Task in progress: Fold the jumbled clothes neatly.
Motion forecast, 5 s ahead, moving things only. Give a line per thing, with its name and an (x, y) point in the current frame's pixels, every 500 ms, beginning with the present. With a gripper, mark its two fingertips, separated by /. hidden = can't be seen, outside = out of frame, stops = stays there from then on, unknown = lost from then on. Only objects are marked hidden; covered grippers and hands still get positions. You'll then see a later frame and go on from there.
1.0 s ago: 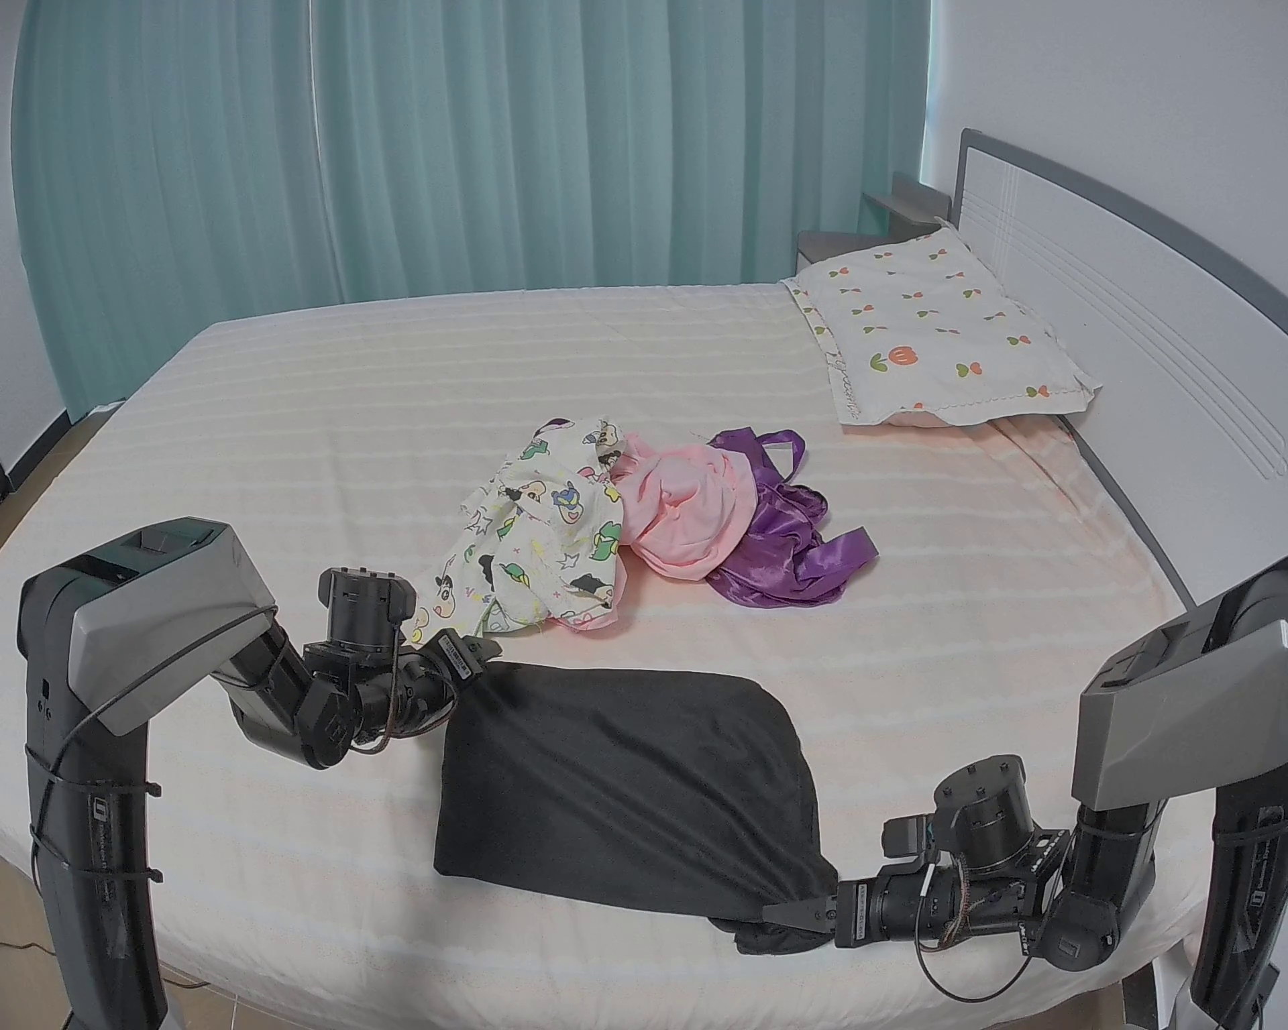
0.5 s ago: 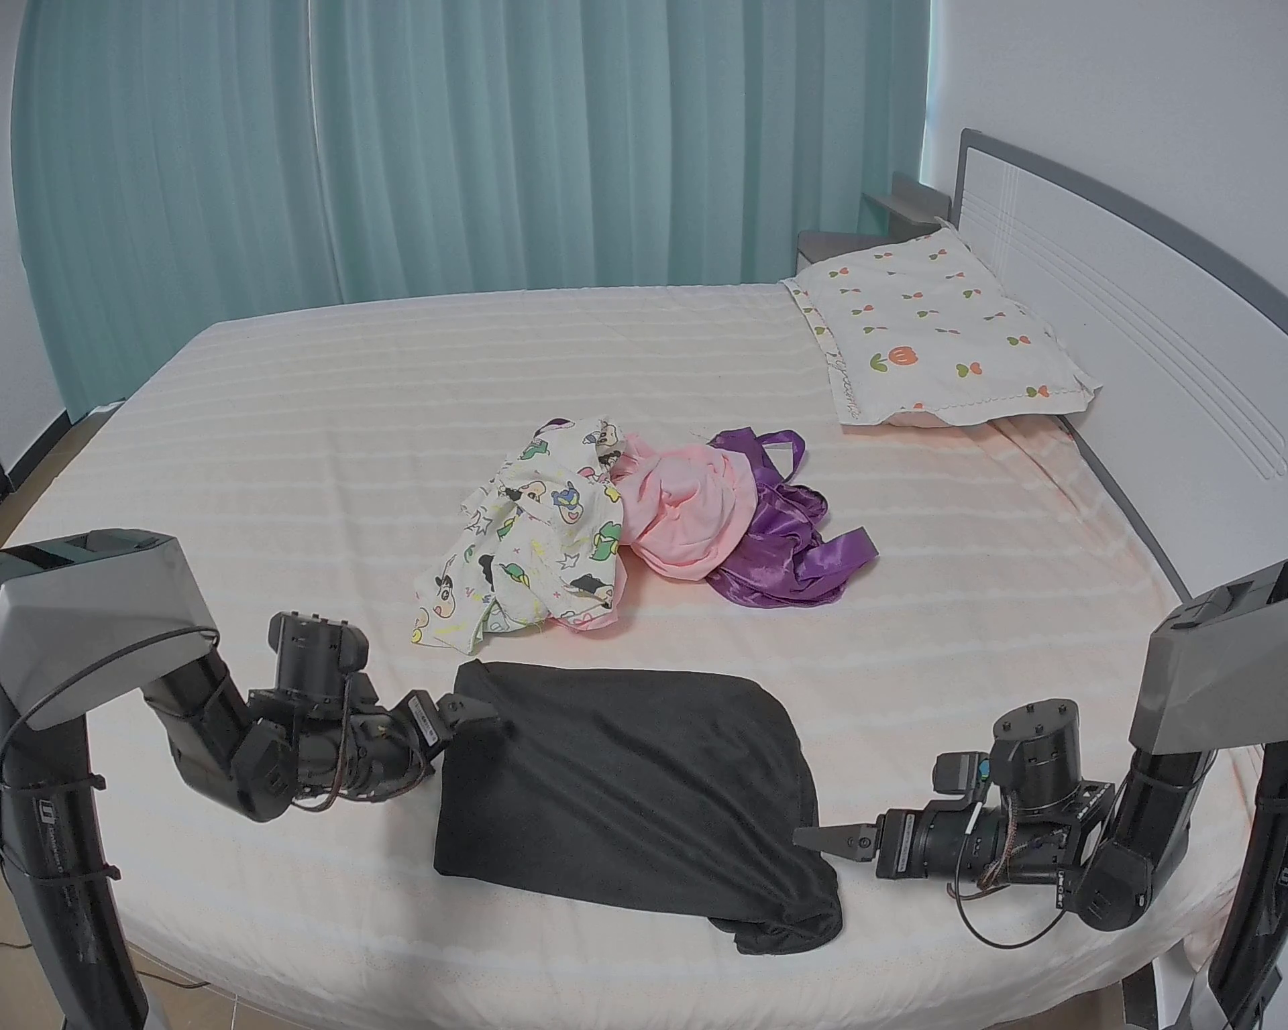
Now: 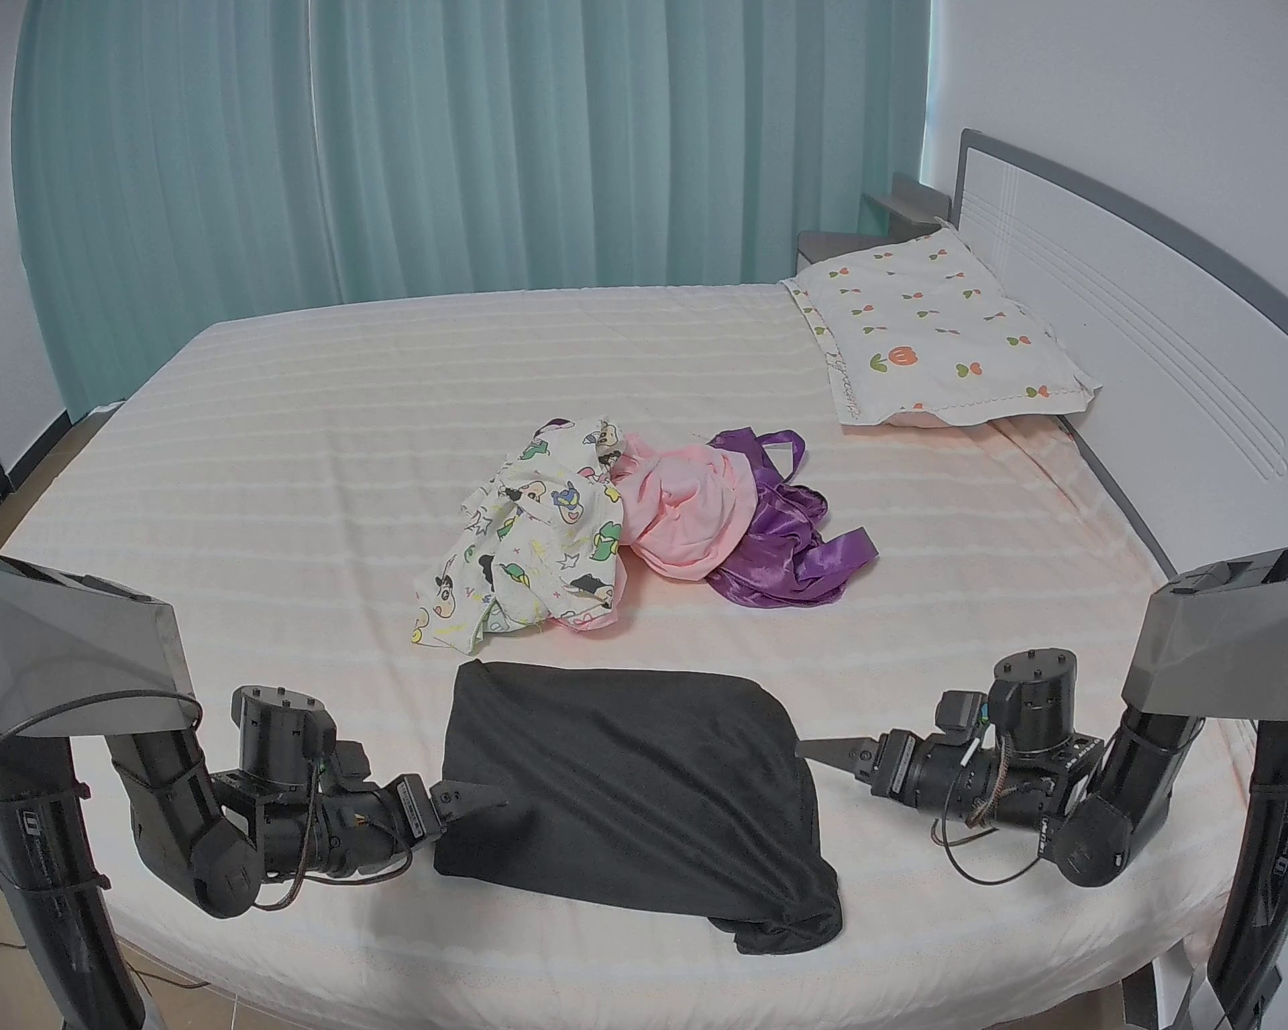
robot's left gripper: (441, 832)/(504, 795) (467, 857)/(484, 852) (467, 872)/(471, 871) (465, 874)/(470, 873) (442, 881)/(494, 862) (397, 810)/(455, 775) (274, 725)/(316, 686) (161, 760)/(190, 765) (66, 826)/(160, 898) (19, 835)/(111, 873) (55, 845)/(149, 905)
robot's right gripper: (803, 743)/(860, 770) (764, 688)/(820, 725) (773, 696)/(775, 698) (779, 681)/(782, 683) (760, 666)/(809, 693) (845, 651)/(902, 686) (1018, 608)/(1066, 638) (1164, 722)/(1199, 718) (1200, 856)/(1251, 816) (1216, 861)/outside (1213, 865)/(1282, 821)

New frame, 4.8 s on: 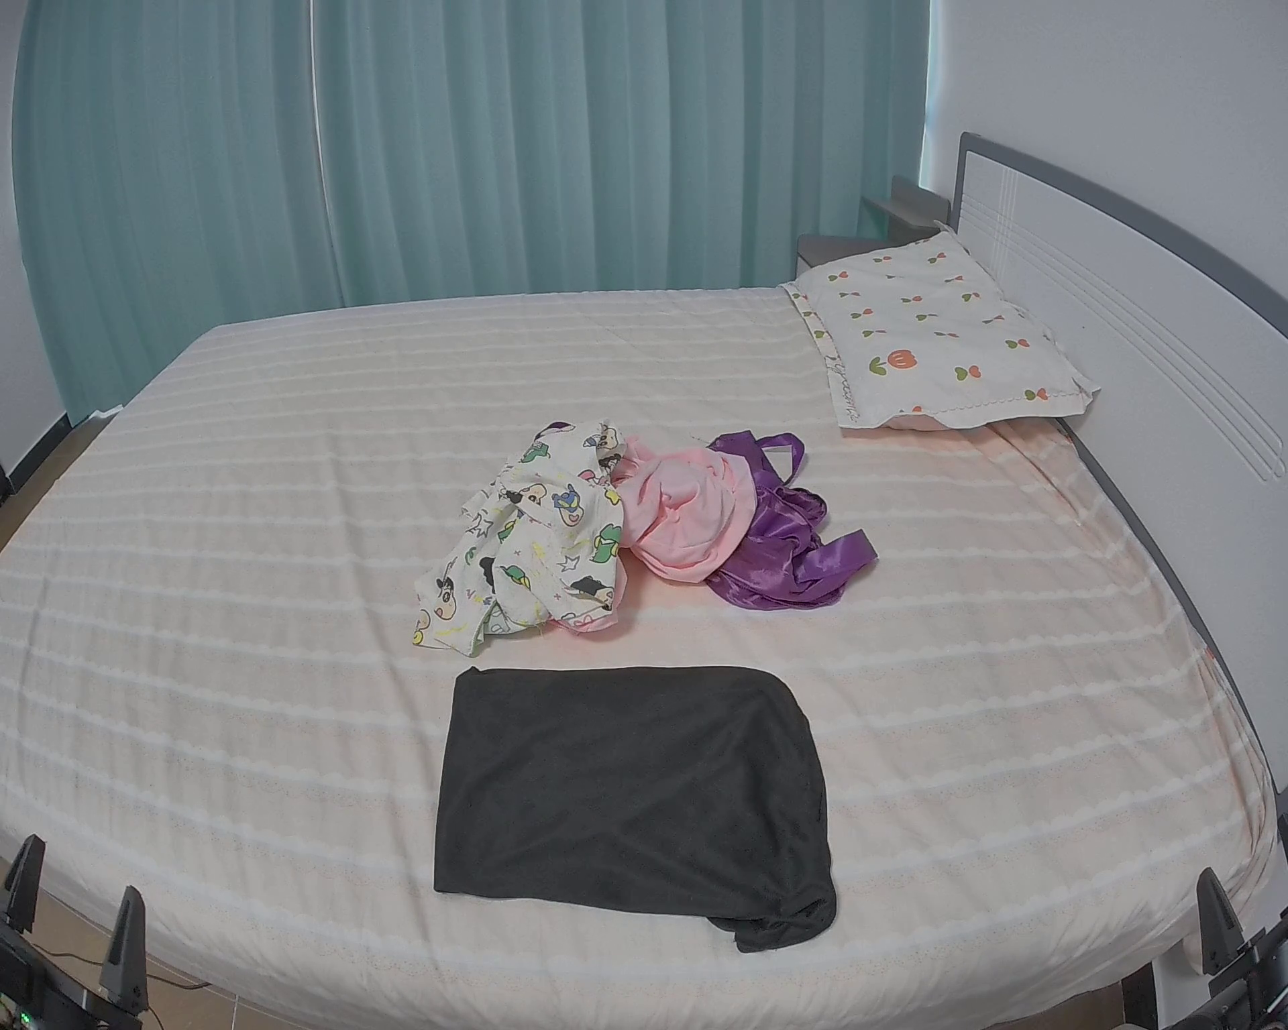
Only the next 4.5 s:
robot's left gripper: (38, 839)/(131, 888) (52, 845)/(140, 896) (65, 850)/(158, 913) (74, 852)/(174, 930) (71, 850)/(171, 926) (71, 859)/(168, 921) stops

